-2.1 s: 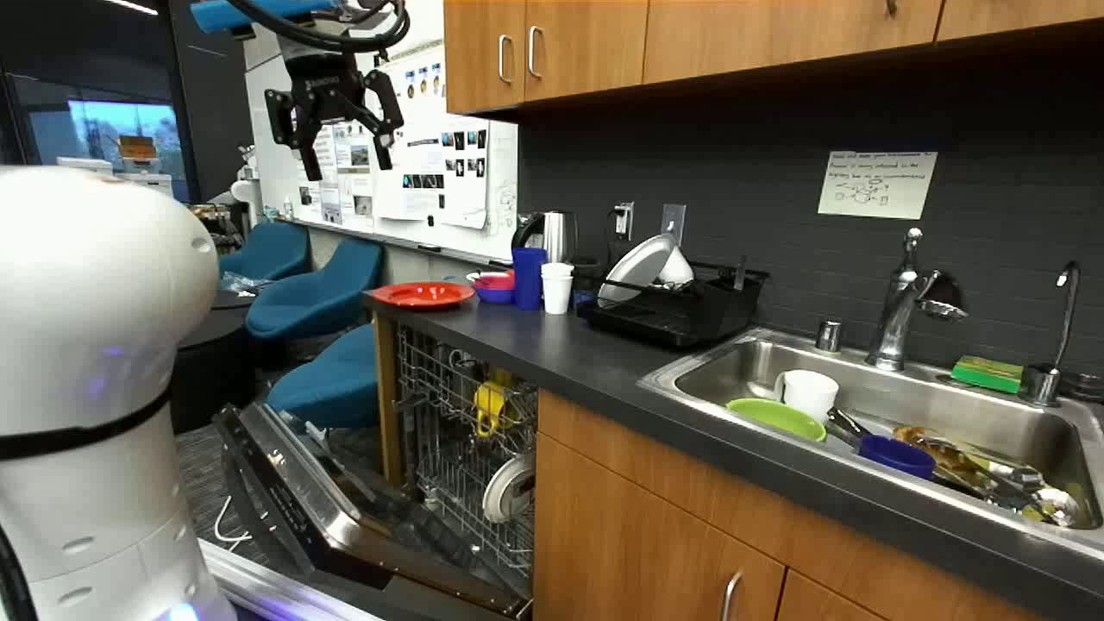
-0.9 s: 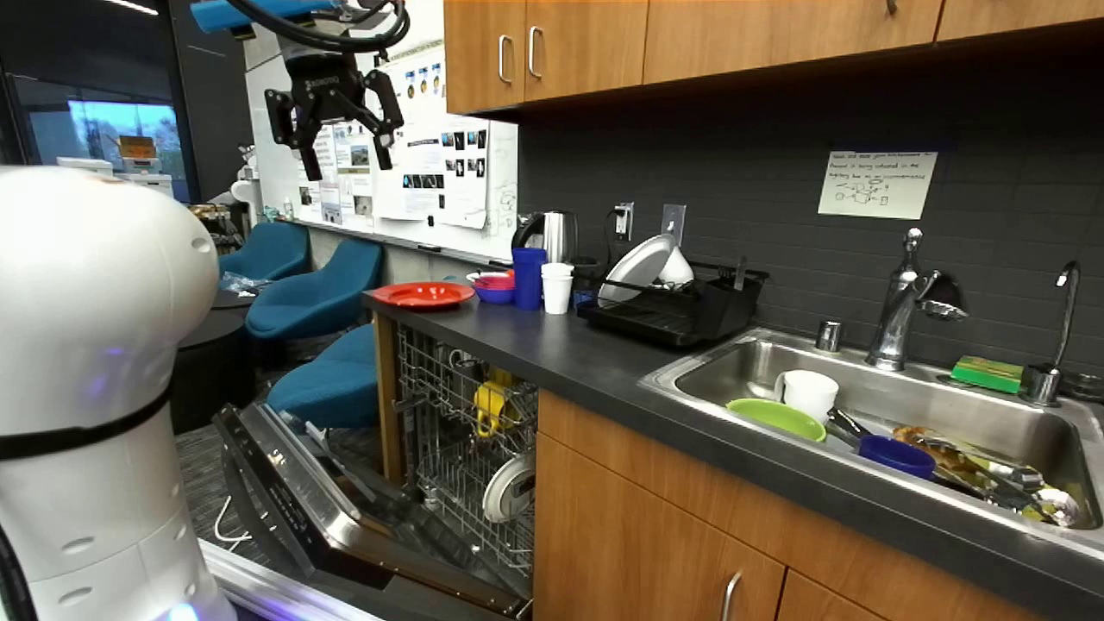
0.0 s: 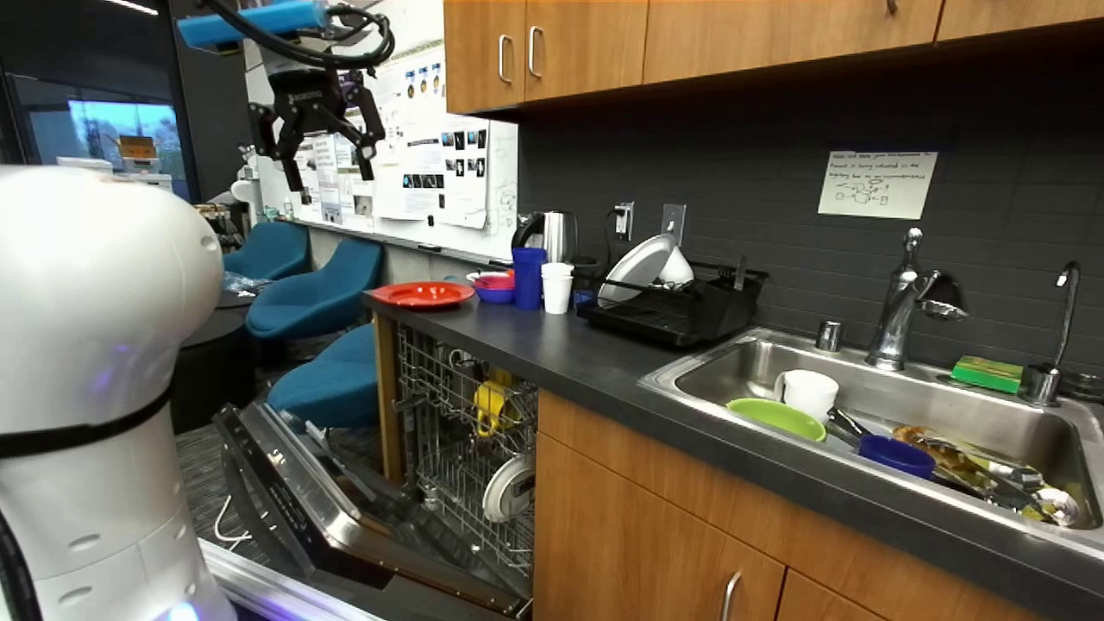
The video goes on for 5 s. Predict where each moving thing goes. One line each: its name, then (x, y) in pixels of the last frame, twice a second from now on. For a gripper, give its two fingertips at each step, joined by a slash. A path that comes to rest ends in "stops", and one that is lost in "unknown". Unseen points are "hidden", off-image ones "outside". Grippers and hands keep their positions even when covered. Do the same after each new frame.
gripper: (370, 186)/(305, 195) (380, 235)/(322, 246) (408, 278)/(353, 285) (416, 315)/(362, 313) (384, 349)/(331, 339) (361, 334)/(308, 330) (336, 336)/(285, 339) (329, 340)/(279, 349) (321, 335)/(278, 353) (333, 347)/(298, 370) (341, 371)/(309, 391)

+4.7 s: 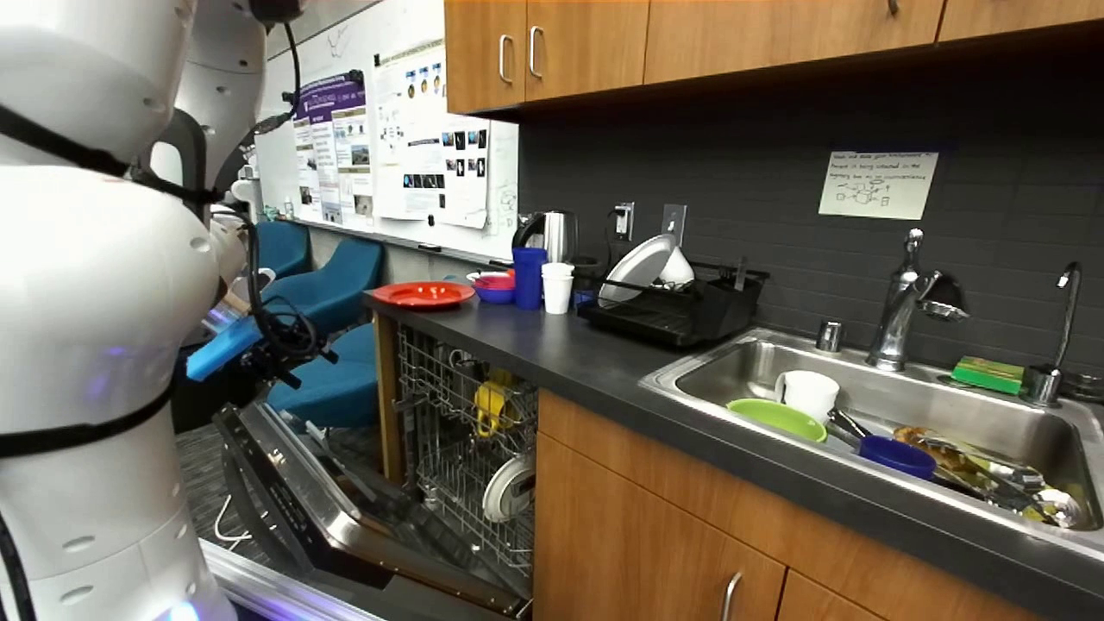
gripper: (336, 361)/(302, 383) (343, 367)/(312, 386) (363, 353)/(335, 370) (384, 345)/(358, 362) (402, 347)/(377, 364) (410, 357)/(384, 373) (414, 368)/(387, 384) (412, 367)/(383, 383) (410, 365)/(380, 383) (413, 357)/(384, 377) (424, 349)/(396, 371)

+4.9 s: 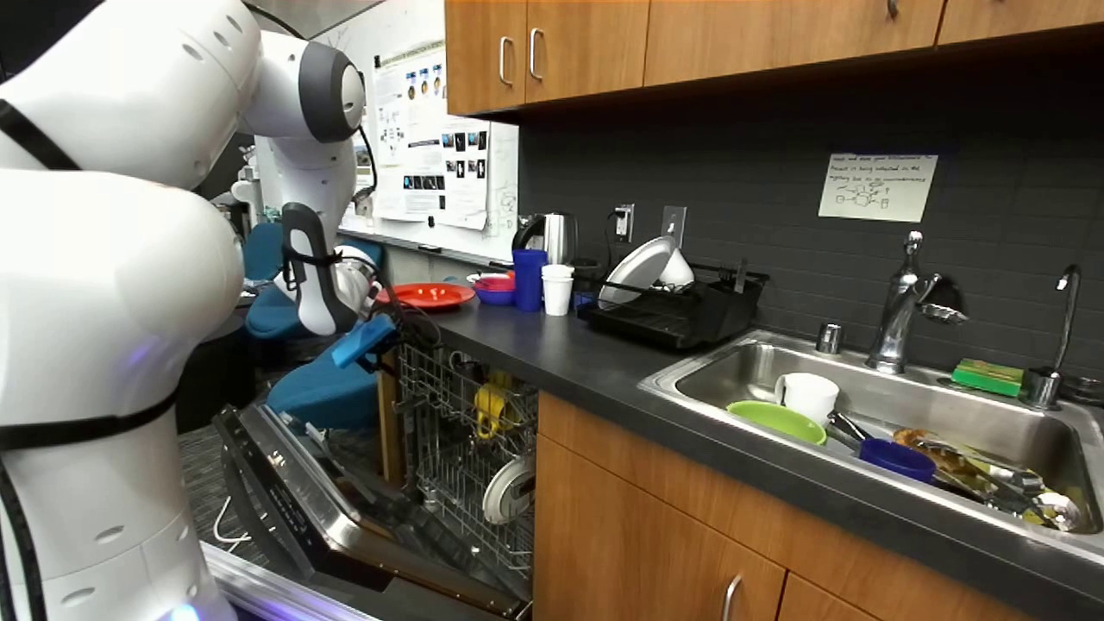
gripper: (423, 349)/(395, 371) (428, 354)/(401, 376) (433, 351)/(409, 375) (436, 350)/(413, 376) (446, 359)/(424, 384) (451, 367)/(429, 389) (443, 352)/(422, 374) (436, 350)/(417, 374) (433, 346)/(417, 371) (420, 349)/(406, 375) (418, 348)/(407, 376)

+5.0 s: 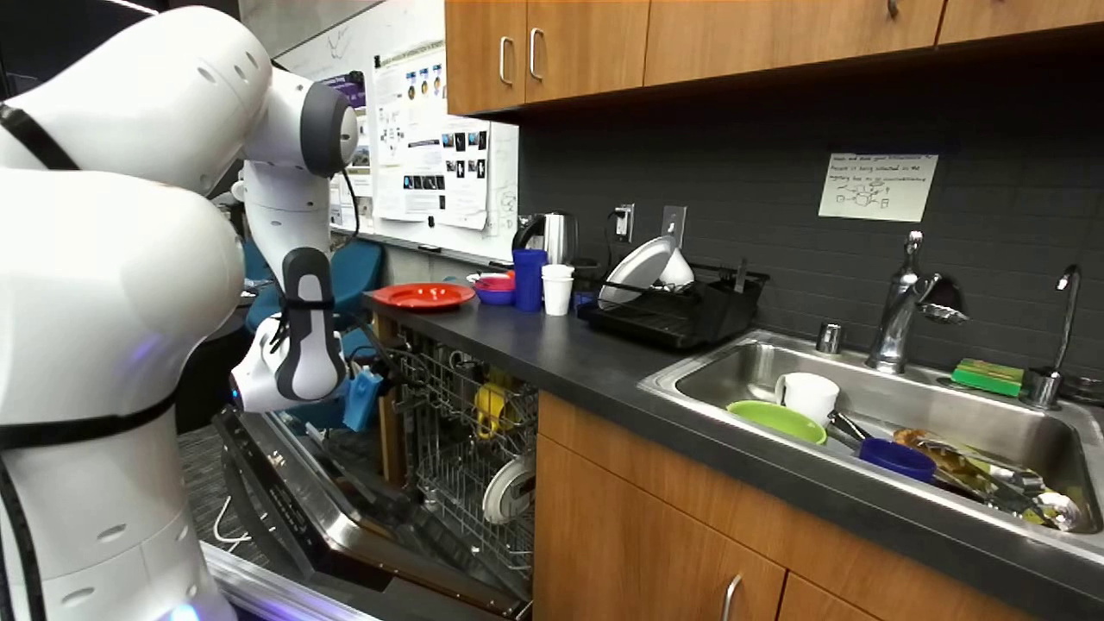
gripper: (418, 348)/(407, 376) (418, 348)/(408, 376) (419, 350)/(411, 379) (430, 348)/(426, 378) (446, 350)/(445, 381) (451, 347)/(450, 378) (455, 352)/(454, 382) (459, 353)/(459, 382) (464, 358)/(464, 370) stops

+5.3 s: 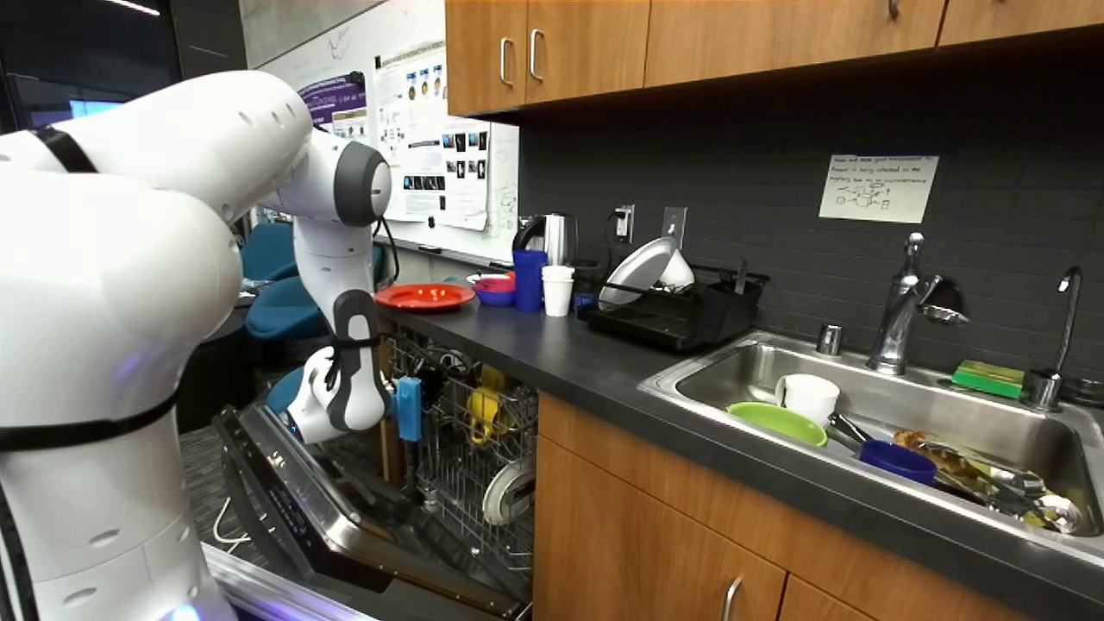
wire dishwasher rack with mugs: (488, 400) (485, 401) (482, 402) (478, 404) (475, 405) (473, 405) (470, 407) (467, 408) stops
gripper: (457, 366)/(457, 369) (453, 368)/(453, 371) (448, 370)/(448, 373) (444, 375)/(443, 378) (439, 380)/(438, 383) (435, 382)/(434, 385) (431, 384)/(430, 388) (427, 386)/(426, 389) (423, 386)/(422, 390) (421, 387)/(420, 390) (417, 388)/(413, 396)

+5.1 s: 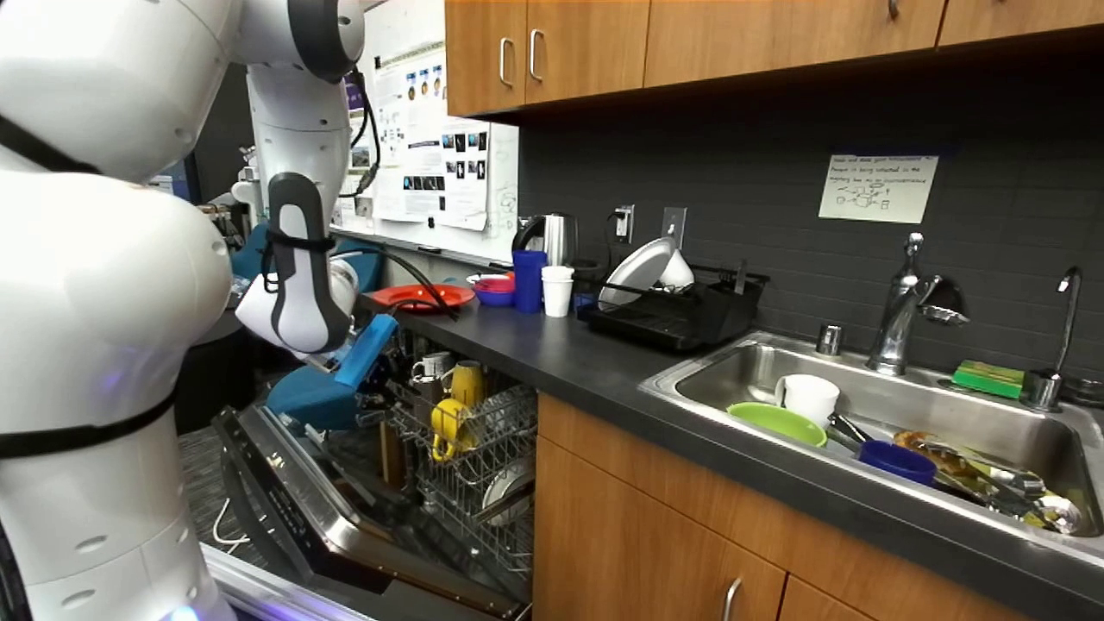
gripper: (418, 391)/(412, 402) (416, 433)/(388, 465) (387, 463)/(338, 491) (364, 410)/(310, 431) (341, 331)/(278, 345) (351, 288)/(287, 302) (350, 285)/(286, 299) (353, 223)/(299, 237) (379, 197)/(333, 209) (409, 181)/(368, 196) (410, 194)/(372, 209)

